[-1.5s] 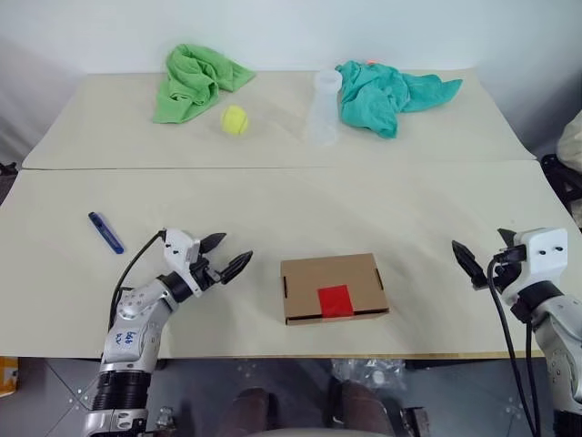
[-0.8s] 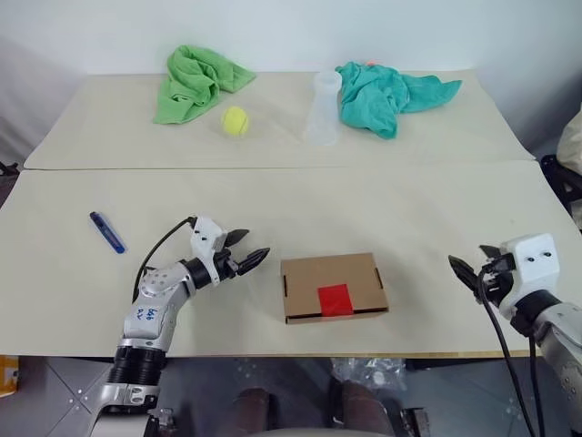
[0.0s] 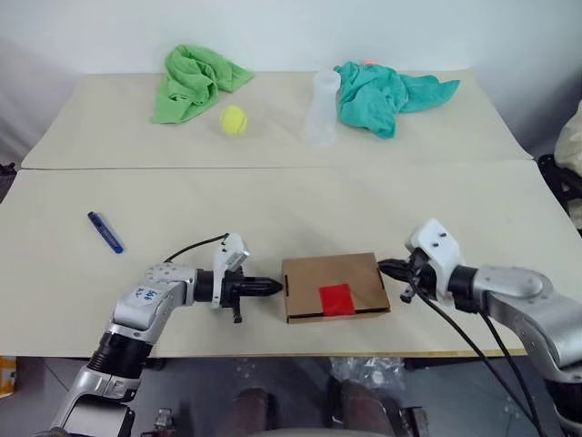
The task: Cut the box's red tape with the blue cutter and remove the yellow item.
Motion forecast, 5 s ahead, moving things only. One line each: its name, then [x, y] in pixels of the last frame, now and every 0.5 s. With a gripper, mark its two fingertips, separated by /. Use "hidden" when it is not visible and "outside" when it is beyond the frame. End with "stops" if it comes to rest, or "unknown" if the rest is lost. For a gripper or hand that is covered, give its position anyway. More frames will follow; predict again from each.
cardboard box with red tape: [336, 288] [340, 274] [345, 261] [345, 262] [356, 258] [356, 256] [357, 257] [358, 258] [357, 262] [357, 265] [357, 268]
left gripper: [280, 284]/[283, 288] [274, 261]/[276, 265] [267, 239]/[270, 242] [313, 247]/[316, 250] [326, 262]/[328, 267] [326, 252]/[329, 256] [324, 237]/[326, 241] [321, 221]/[323, 226] [303, 204]/[311, 213] [282, 179]/[298, 195] [243, 158]/[270, 177]
right gripper: [377, 265]/[381, 262] [397, 266]/[401, 263] [416, 267]/[421, 264] [385, 254]/[388, 251] [367, 215]/[371, 211] [364, 231]/[368, 228] [377, 261]/[381, 258] [390, 291]/[394, 288] [403, 279]/[414, 266] [417, 264]/[437, 238] [405, 249]/[427, 209]

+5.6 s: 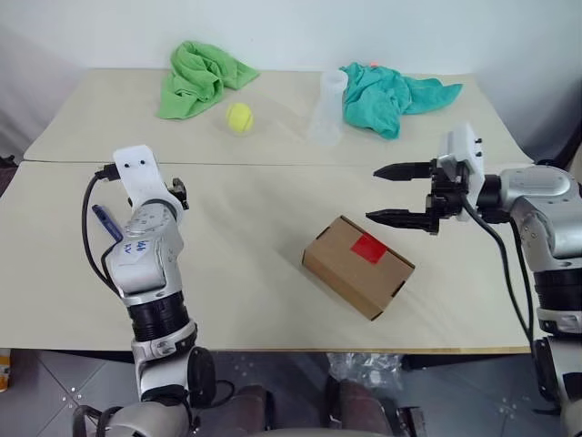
blue cutter: [110, 226] hidden hidden hidden hidden hidden [109, 232] [105, 233] [98, 235] [97, 237] [134, 243]
left gripper: [149, 182]/[184, 185] [122, 208]/[158, 204] [98, 226]/[132, 218] [95, 237]/[128, 228] [91, 246]/[124, 234] [90, 246]/[121, 238] [99, 244]/[120, 239] [102, 245]/[115, 242] [98, 249]/[109, 245] [97, 252]/[106, 249] [127, 257]/[135, 258]
right gripper: [366, 215]/[373, 174] [361, 217]/[366, 176] [358, 221]/[362, 181] [356, 224]/[361, 184] [356, 224]/[362, 184] [360, 222]/[367, 182] [361, 224]/[369, 184] [362, 225]/[369, 185] [363, 225]/[370, 185] [363, 224]/[371, 183] [349, 228]/[355, 190]

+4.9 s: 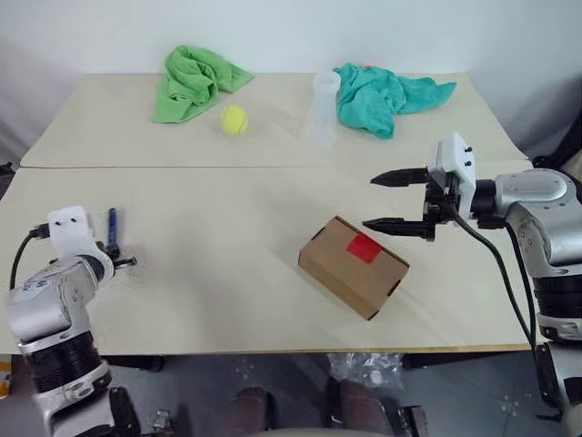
cardboard box with red tape: [354, 268] [346, 269] [344, 268] [339, 266] stops
blue cutter: [112, 236] [221, 273] [212, 313] [206, 316] [206, 315] [207, 313] [208, 311] stops
left gripper: [107, 251]/[116, 250] [204, 280]/[207, 287] [195, 312]/[196, 320] [191, 315]/[193, 323] [191, 314]/[193, 322] [192, 312]/[194, 321] [193, 311]/[195, 320] stops
right gripper: [362, 223]/[370, 181] [296, 249]/[296, 228] [246, 305]/[241, 291] [234, 315]/[230, 302] [230, 316]/[227, 304] [228, 314]/[225, 303] [225, 311]/[222, 303] [223, 314]/[218, 303] [229, 310]/[226, 301] stops

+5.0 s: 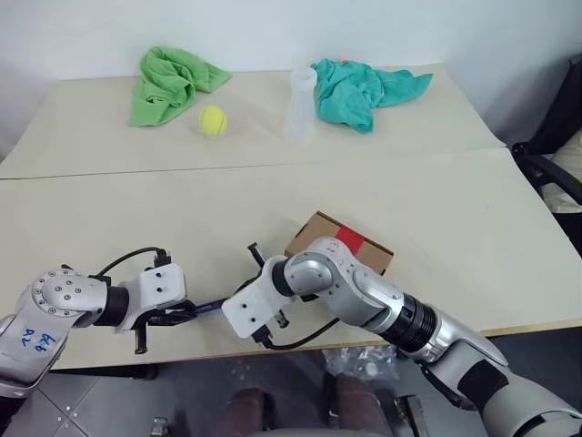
cardboard box with red tape: [338, 263] [337, 263] [334, 263] [336, 263] [338, 264] [339, 263] [340, 262] [340, 262] [342, 262] [349, 263] [351, 263]
blue cutter: [210, 308] [210, 307] [210, 306] [213, 301] [236, 229] [273, 204] [294, 206] [298, 201] [315, 183] [365, 172] [389, 201]
left gripper: [195, 309]/[197, 317] [195, 308]/[197, 317] [195, 308]/[196, 316] [198, 304]/[201, 312] [221, 234]/[225, 240] [257, 208]/[260, 217] [280, 207]/[282, 216] [280, 205]/[284, 217] [273, 195]/[283, 223] [282, 184]/[296, 221] [320, 225]/[326, 236]
right gripper: [232, 306]/[228, 299] [226, 307]/[223, 300] [216, 308]/[214, 301] [215, 306]/[211, 300] [286, 243]/[286, 237] [299, 198]/[314, 173] [297, 202]/[312, 182] [302, 197]/[305, 190] [323, 180]/[326, 173] [380, 172]/[382, 162] [397, 204]/[400, 192]

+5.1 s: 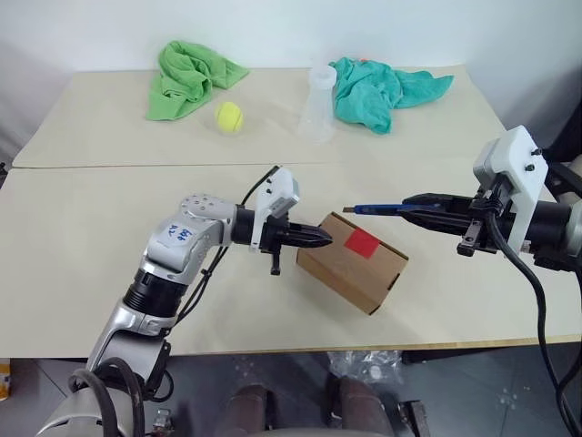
cardboard box with red tape: [351, 263] [354, 264] [354, 264] [354, 264] [354, 264] [354, 265] [354, 266] [353, 268] [352, 271] stops
blue cutter: [393, 209] [393, 202] [389, 221] [389, 219] [392, 229] [395, 233] [396, 234] [398, 238] [399, 244] [400, 250] [404, 256]
left gripper: [329, 236]/[333, 240] [339, 245]/[343, 249] [339, 245]/[343, 249] [339, 245]/[343, 249] [339, 245]/[343, 249] [340, 243]/[343, 248] [340, 243]/[343, 248] [341, 243]/[344, 248] [339, 246]/[342, 250] stops
right gripper: [398, 213]/[402, 200] [398, 207]/[403, 195] [393, 225]/[397, 214] [393, 222]/[396, 212] [396, 232]/[399, 222] [401, 236]/[405, 227] [405, 238]/[409, 229] [409, 245]/[416, 235] [412, 255]/[421, 242] [414, 263]/[424, 249] [418, 271]/[429, 256]

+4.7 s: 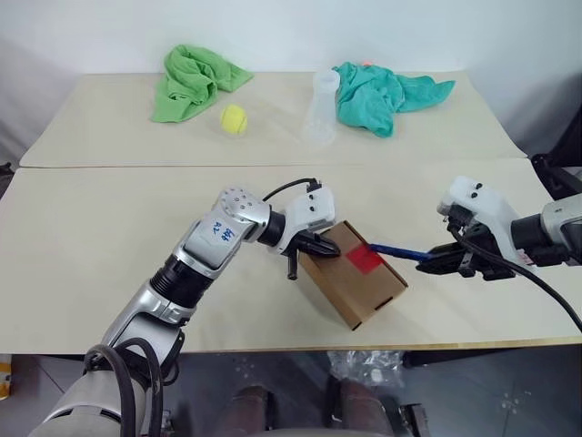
cardboard box with red tape: [352, 275] [352, 275] [354, 276] [355, 274] [351, 273] [347, 272] [355, 275] [337, 263] [334, 257] stops
blue cutter: [402, 253] [405, 258] [423, 274] [434, 259] [421, 283] [410, 302] [419, 305] [413, 299] [410, 297] [410, 296] [415, 293]
left gripper: [338, 249]/[341, 254] [338, 249]/[341, 254] [341, 250]/[344, 255] [342, 248]/[345, 252] [327, 242]/[330, 246] [308, 237]/[311, 241] [301, 273]/[304, 278] [303, 247]/[305, 251] [304, 239]/[306, 243] [303, 243]/[305, 247] [302, 244]/[304, 248]
right gripper: [416, 268]/[426, 253] [420, 273]/[431, 259] [441, 290]/[452, 275] [456, 276]/[467, 261] [451, 269]/[477, 251] [449, 247]/[488, 225] [400, 251]/[404, 249] [372, 257]/[375, 254] [366, 260]/[369, 256] [380, 279]/[383, 276] [399, 289]/[403, 285]

